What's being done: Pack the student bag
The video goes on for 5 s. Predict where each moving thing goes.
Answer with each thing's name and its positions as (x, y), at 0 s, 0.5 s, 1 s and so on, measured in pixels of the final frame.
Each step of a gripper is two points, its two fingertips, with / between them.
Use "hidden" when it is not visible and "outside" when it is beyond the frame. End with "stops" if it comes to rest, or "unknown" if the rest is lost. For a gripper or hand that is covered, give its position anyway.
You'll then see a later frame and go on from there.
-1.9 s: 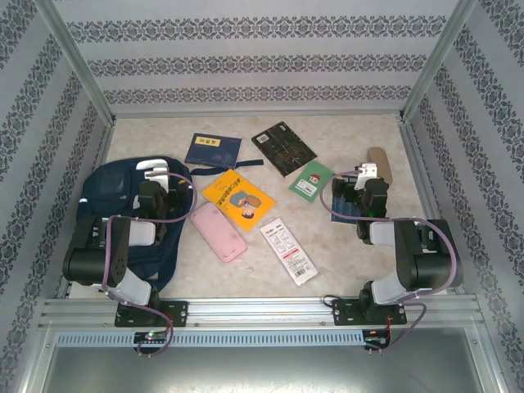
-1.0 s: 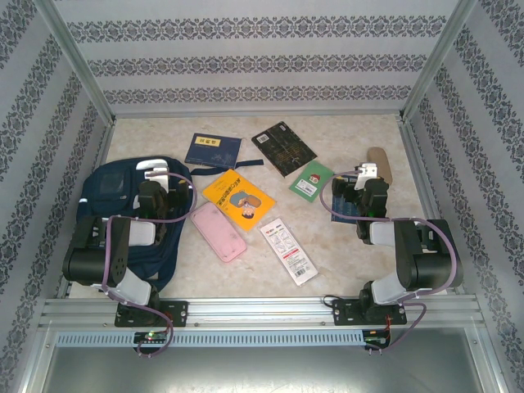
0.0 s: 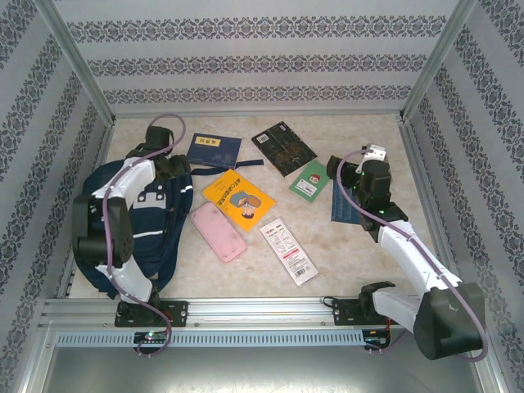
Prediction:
navy backpack: (131, 223) (131, 224) (162, 203) (179, 190) (175, 189) (170, 189) (169, 190) (168, 190) (170, 190) stops
yellow picture book: (238, 199) (238, 199) (258, 201) (269, 202) stops
navy book with yellow label: (213, 151) (214, 151) (234, 141) (246, 135) stops
black book: (284, 148) (284, 148) (291, 144) (296, 141) stops
pink pencil case: (219, 232) (219, 232) (229, 236) (236, 238) stops
white stationery packet: (288, 251) (288, 251) (299, 259) (306, 264) (307, 264) (307, 262) (325, 240) stops
robot's left gripper: (165, 175)/(184, 169) (184, 182)/(189, 182) (215, 163)/(215, 163) (238, 164)/(239, 164) (230, 168)/(232, 168) (230, 168)/(231, 168) (228, 169)/(229, 169) (228, 169)/(229, 169) (230, 166)/(231, 166) (198, 171)/(211, 169) (198, 234)/(208, 225)
robot's right gripper: (337, 158)/(365, 165) (327, 166)/(357, 172) (322, 172)/(352, 176) (279, 184)/(306, 181) (283, 198)/(293, 198) (299, 233)/(304, 234) (315, 204)/(318, 205) (287, 185)/(294, 186) (233, 197)/(241, 197) (235, 181)/(247, 183) (234, 172)/(243, 175)

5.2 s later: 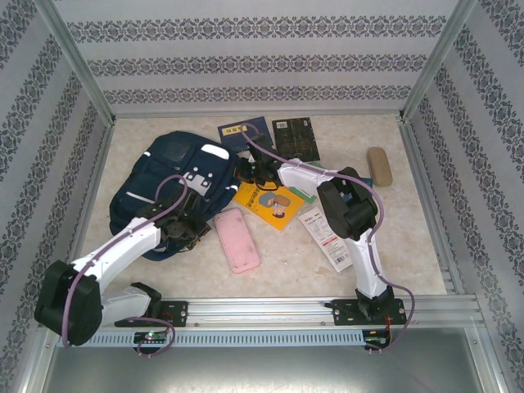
navy backpack: (174, 191) (181, 170) (185, 161) (180, 166) (178, 166) (178, 165) (175, 164) (186, 163) (202, 161) (206, 165) (211, 165)
robot's left gripper: (199, 240)/(207, 232) (180, 215)/(189, 210) (192, 211)/(204, 208) (202, 200)/(216, 199) (199, 191)/(209, 189) (200, 187)/(201, 187) (187, 188)/(188, 188) (169, 205)/(169, 205) (193, 209)/(193, 209) (213, 214)/(213, 214) (210, 211)/(211, 211)
robot's right gripper: (238, 175)/(238, 175) (238, 159)/(238, 159) (244, 157)/(244, 157) (239, 160)/(239, 160) (238, 159)/(238, 159) (238, 159)/(238, 159) (237, 162)/(237, 162) (246, 153)/(246, 153) (264, 133)/(275, 142) (235, 182)/(247, 190) (234, 187)/(234, 187)

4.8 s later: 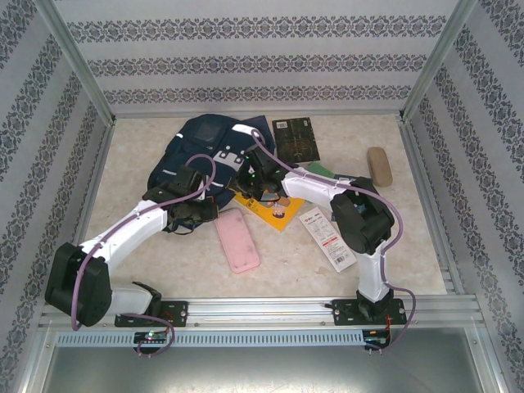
navy backpack: (206, 165) (219, 165) (225, 163) (230, 161) (230, 161) (229, 161) (230, 159) (236, 157) (242, 147) (241, 152) (239, 153)
yellow picture book: (267, 200) (269, 200) (271, 200) (273, 200) (273, 200) (273, 200) (273, 199) (275, 198) (280, 197) (289, 197) (292, 198)
small green book: (312, 182) (312, 182) (312, 182) (313, 183) (313, 183) (313, 183) (313, 183) (314, 182) (319, 182) (324, 181) (326, 181)
white stationery packet: (327, 239) (327, 239) (329, 242) (331, 244) (331, 244) (331, 244) (331, 244) (332, 246) (334, 249) (338, 254) (340, 255)
robot's left gripper: (215, 214)/(215, 214) (196, 210)/(197, 210) (199, 197)/(200, 197) (238, 201)/(239, 200) (245, 205)/(245, 204) (240, 206)/(241, 206) (221, 200)/(221, 200) (216, 195)/(216, 195) (227, 181)/(228, 181) (244, 195)/(245, 195) (254, 191)/(255, 191)
robot's right gripper: (231, 187)/(235, 190) (249, 176)/(249, 176) (258, 155)/(258, 155) (278, 151)/(291, 159) (251, 188)/(263, 197) (250, 192)/(250, 192) (258, 186)/(258, 186) (262, 181)/(262, 181) (272, 155)/(272, 155) (291, 149)/(303, 156) (263, 188)/(274, 193)

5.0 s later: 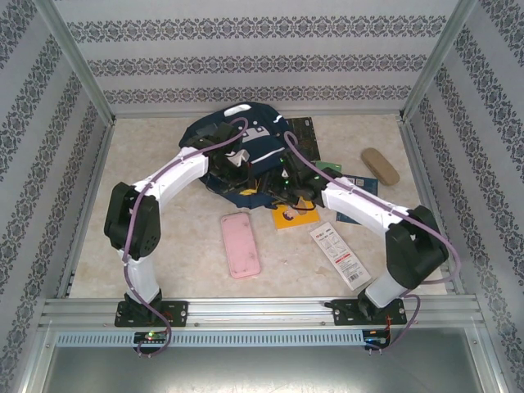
navy backpack: (239, 153) (238, 153) (237, 154) (237, 156) (241, 155) (244, 154) (236, 155) (216, 160) (199, 164) (193, 163) (189, 163)
robot's left gripper: (254, 191)/(255, 191) (248, 196)/(248, 196) (244, 201)/(245, 201) (243, 203)/(243, 203) (217, 199)/(218, 199) (199, 186)/(200, 186) (187, 180)/(187, 180) (169, 206)/(171, 205) (178, 199)/(194, 192) (233, 200)/(246, 196) (268, 207)/(276, 205)
robot's right gripper: (263, 187)/(274, 193) (259, 185)/(269, 192) (253, 178)/(262, 185) (255, 187)/(255, 187) (269, 178)/(269, 178) (271, 178)/(271, 178) (262, 174)/(262, 174) (245, 160)/(245, 160) (250, 170)/(263, 174) (292, 191)/(307, 195) (303, 191)/(318, 196)

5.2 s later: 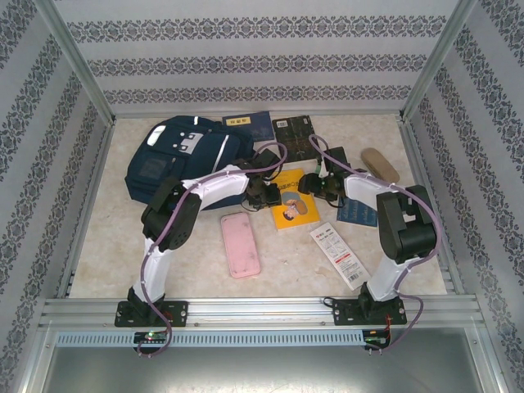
yellow picture book: (292, 198) (292, 198) (290, 198) (280, 192) (279, 190) (284, 186) (284, 183) (279, 184) (272, 172) (254, 155) hidden
robot's left gripper: (269, 206)/(276, 205) (268, 206)/(272, 206) (266, 206)/(270, 205) (255, 205)/(258, 205) (257, 207)/(261, 207) (259, 169)/(269, 169) (216, 156)/(226, 157) (215, 164)/(222, 166) (212, 154)/(212, 154) (202, 134)/(202, 134) (205, 134)/(206, 134)
robot's right gripper: (302, 188)/(316, 193) (299, 193)/(314, 196) (300, 199)/(314, 203) (286, 192)/(294, 196) (283, 193)/(285, 194) (292, 185)/(294, 186) (292, 186)/(295, 187) (286, 190)/(288, 191) (280, 177)/(282, 178) (257, 161)/(259, 162) (218, 154)/(220, 156)

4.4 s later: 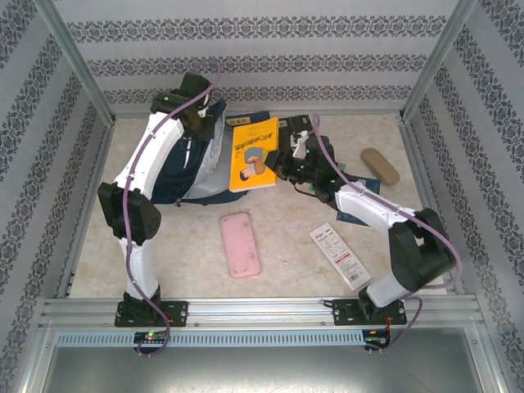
robot's left gripper: (202, 135)/(202, 135) (204, 134)/(205, 134) (207, 131)/(208, 131) (206, 131)/(206, 131) (201, 133)/(202, 132) (203, 146)/(204, 146) (210, 161)/(221, 157) (281, 180)/(291, 177) (327, 203)/(336, 201) stops
robot's right gripper: (262, 160)/(264, 162) (226, 156)/(227, 158) (197, 156)/(199, 158) (188, 155)/(197, 167) (205, 150)/(221, 163) (268, 149)/(290, 160) (347, 178)/(370, 194) (360, 191)/(380, 206) (363, 193)/(380, 204) (362, 193)/(378, 204) (354, 194)/(370, 203)

